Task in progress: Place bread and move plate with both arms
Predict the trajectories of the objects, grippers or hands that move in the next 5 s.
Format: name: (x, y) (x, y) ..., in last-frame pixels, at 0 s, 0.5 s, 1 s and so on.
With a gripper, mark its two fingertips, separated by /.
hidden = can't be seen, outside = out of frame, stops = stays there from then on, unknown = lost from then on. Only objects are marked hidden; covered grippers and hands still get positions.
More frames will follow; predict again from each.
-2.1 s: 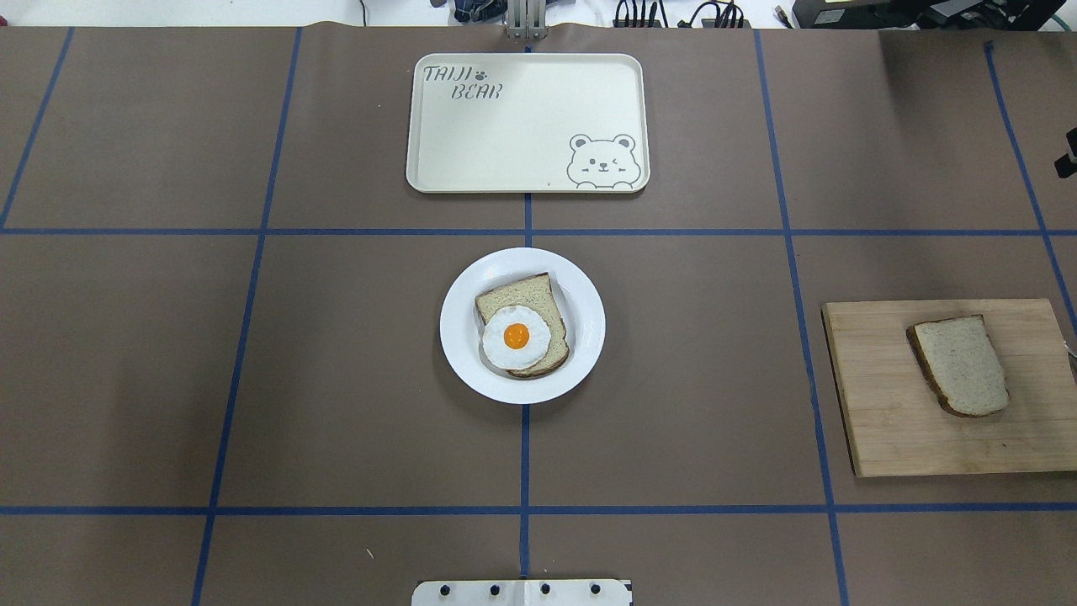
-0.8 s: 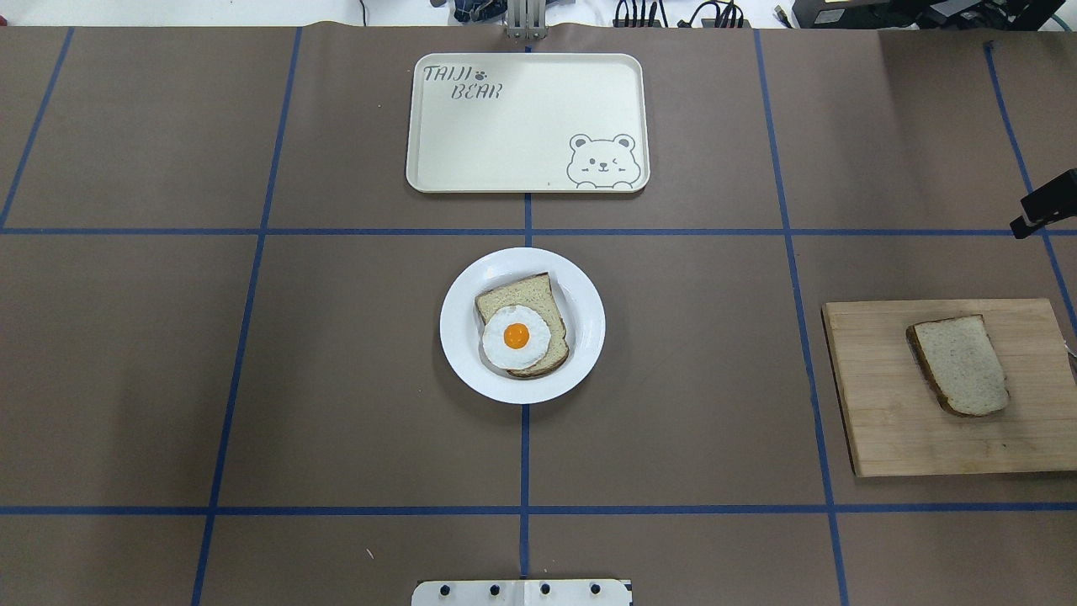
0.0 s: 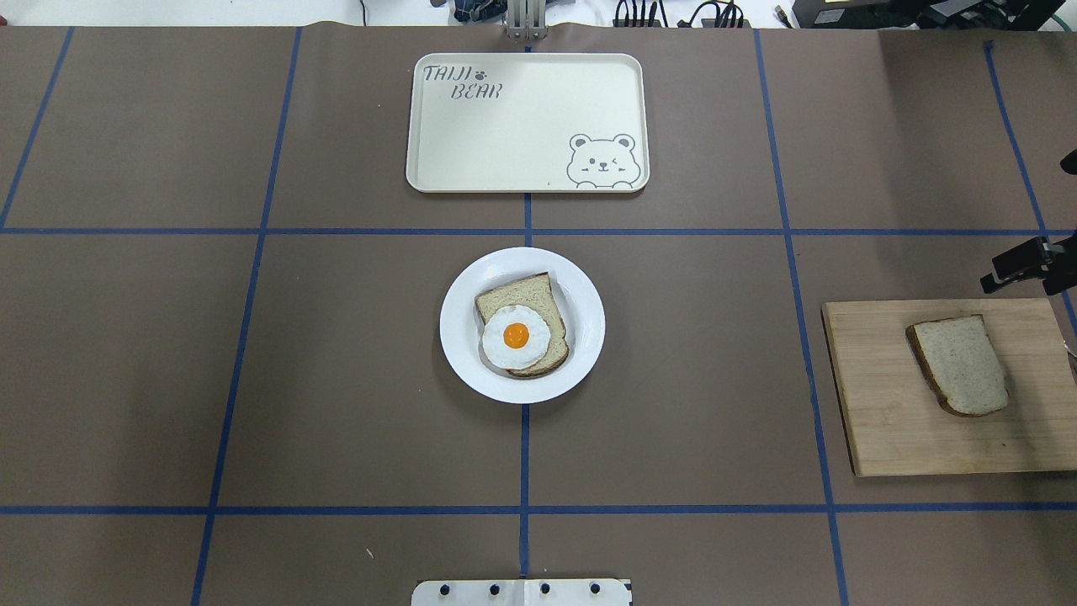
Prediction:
plain bread slice: (959, 365) (959, 365) (959, 365) (959, 365) (959, 365) (955, 363) (939, 362) (855, 284) (696, 261) (571, 288) (518, 310)
robot's right gripper: (986, 287)/(1044, 289) (955, 306)/(1008, 313) (962, 325)/(1012, 330) (962, 337)/(1000, 341) (971, 344)/(992, 346) (980, 349)/(986, 349) (971, 339)/(973, 339) (904, 266)/(905, 266) (715, 233)/(716, 234) (567, 272)/(569, 273) (545, 279)/(547, 279)

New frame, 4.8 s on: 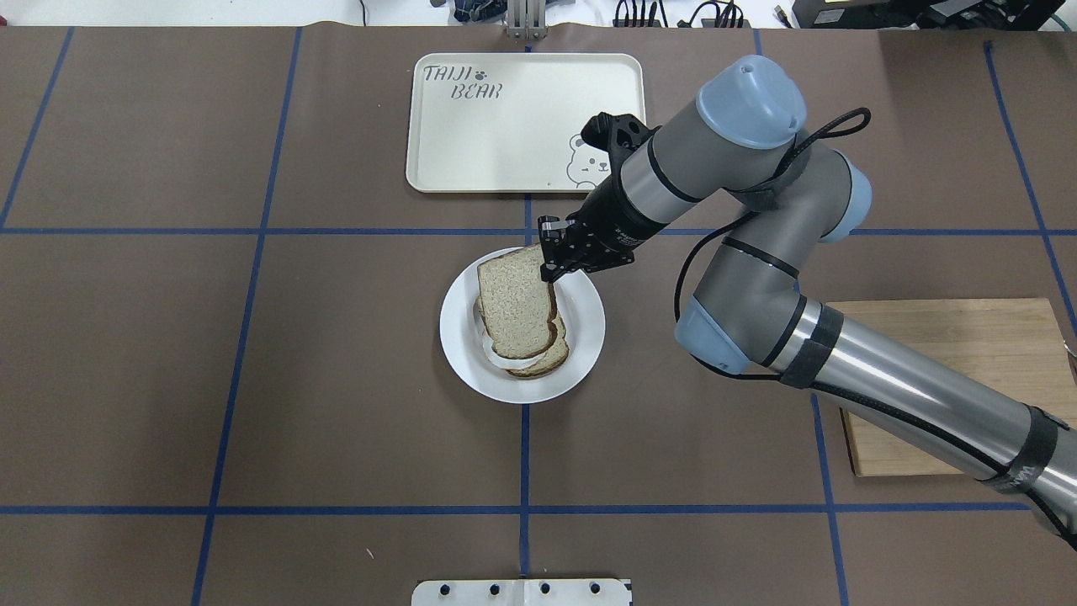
plain bread slice: (517, 301) (519, 322) (520, 330) (520, 330) (520, 330) (520, 330) (522, 330) (523, 330) (530, 328) stops
robot's left gripper: outside outside outside (197, 241)/(247, 216) (411, 333)/(452, 304) (436, 357)/(468, 335) (446, 353)/(469, 336) (458, 351)/(478, 338) (470, 353)/(485, 343) (481, 357)/(492, 350) (488, 357)/(498, 351)
robot's right gripper: (546, 275)/(548, 275) (547, 296)/(549, 296) (555, 269)/(580, 270) (646, 194)/(698, 202) (716, 171)/(767, 176) stops

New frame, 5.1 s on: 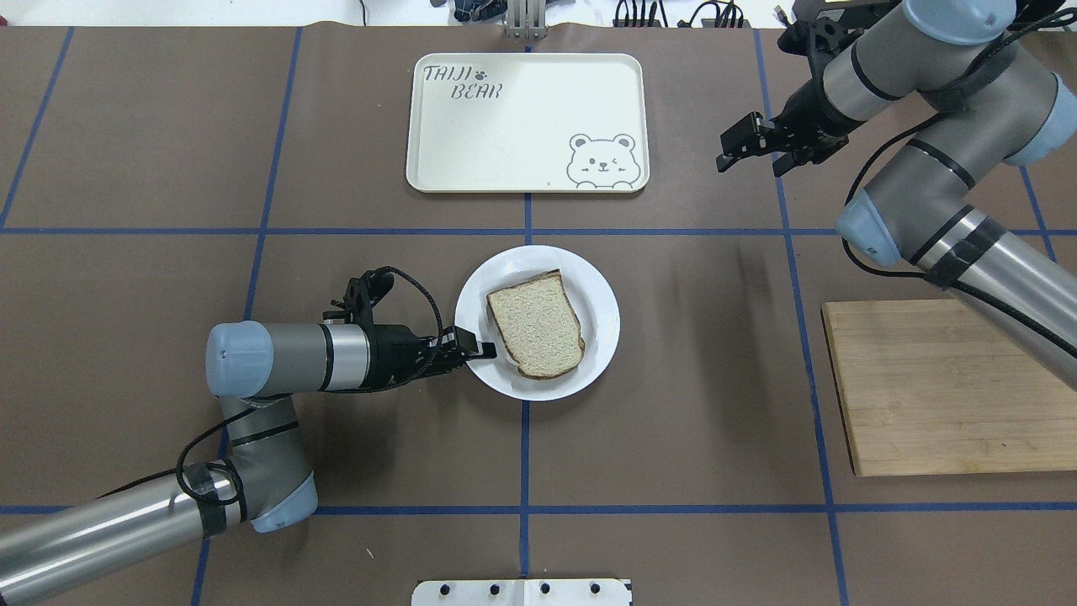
plain bread slice: (537, 327) (558, 309) (567, 255) (575, 171) (546, 122) (526, 90) (536, 94) stops
white round plate: (537, 323) (556, 301) (565, 249) (565, 170) (531, 125) (510, 95) (520, 101) stops
bread slice with egg: (537, 323) (556, 302) (565, 248) (564, 168) (531, 124) (512, 96) (520, 101) stops
fried egg: hidden hidden hidden (565, 162) (536, 138) (519, 106) (527, 111) (530, 116) stops
robot's left gripper: (490, 357)/(498, 351) (506, 342)/(507, 341) (518, 293)/(520, 291) (538, 210)/(539, 208) (501, 170)/(502, 168) (508, 144)/(509, 141) (518, 144)/(518, 139) (522, 160)/(525, 111) (475, 179)/(481, 118) (432, 168)/(456, 118) (291, 119)/(343, 101)
robot's right gripper: (721, 168)/(772, 172) (721, 165)/(772, 169) (732, 152)/(784, 158) (788, 127)/(840, 137) (832, 131)/(885, 143) (851, 141)/(903, 153) (858, 148)/(911, 161) (857, 144)/(910, 156) (858, 136)/(911, 149) (873, 120)/(929, 131) (902, 106)/(963, 113)

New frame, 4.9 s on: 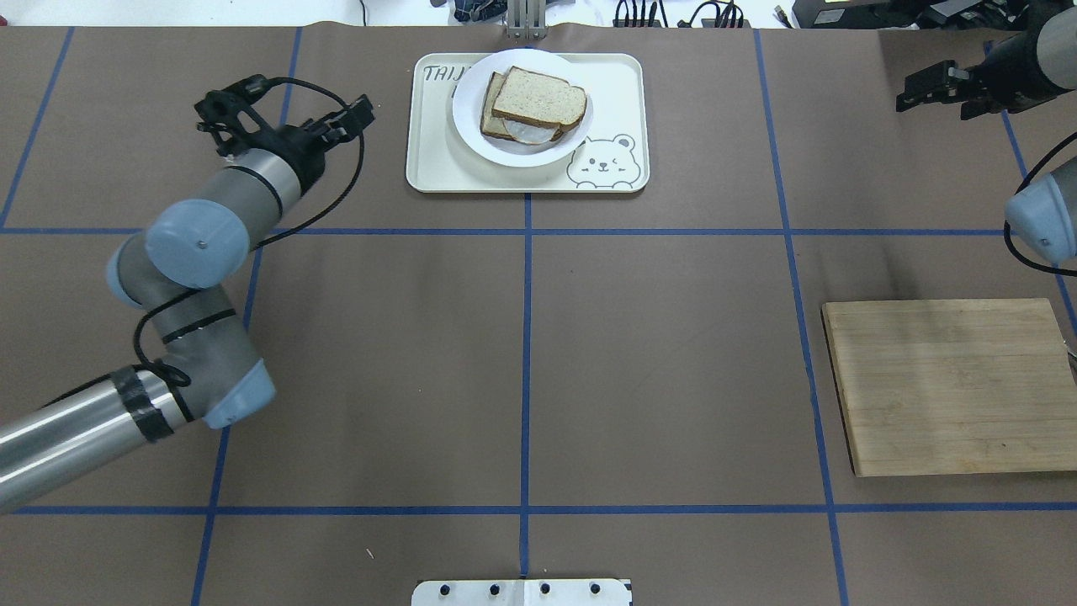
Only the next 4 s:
robot's left gripper: (318, 126)/(366, 104) (89, 47)/(158, 58) outside outside outside outside outside stops
robot's right gripper: (899, 106)/(960, 113) (907, 119)/(968, 119) (959, 116)/(1023, 118) (1008, 134)/(1075, 126) (1009, 158)/(1074, 152) (1030, 177)/outside (1066, 226)/outside stops

